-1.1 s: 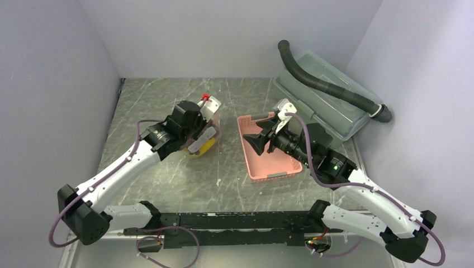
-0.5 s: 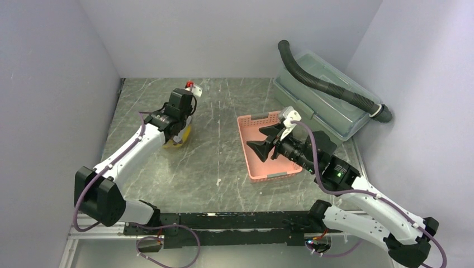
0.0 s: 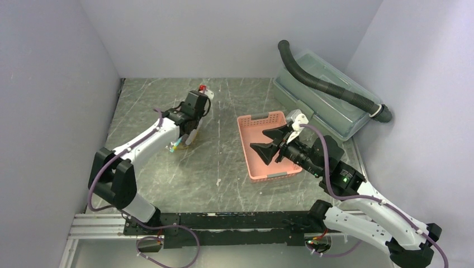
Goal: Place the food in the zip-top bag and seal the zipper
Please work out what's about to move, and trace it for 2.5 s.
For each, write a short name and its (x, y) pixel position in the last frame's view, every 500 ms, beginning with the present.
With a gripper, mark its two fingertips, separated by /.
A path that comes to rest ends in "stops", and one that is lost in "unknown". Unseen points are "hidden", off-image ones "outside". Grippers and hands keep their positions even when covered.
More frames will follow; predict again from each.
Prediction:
clear zip-top bag with food: (186, 133) (198, 138) (205, 141) stops
robot's left gripper: (188, 118)/(188, 118) (207, 131)/(207, 131) (211, 145)/(216, 148) (212, 142)/(223, 148) (200, 136)/(220, 147) (181, 133)/(203, 142)
robot's right gripper: (251, 143)/(262, 131) (252, 146)/(264, 134) (251, 149)/(265, 138) (250, 151)/(265, 142) (249, 151)/(267, 142) (258, 146)/(279, 143)

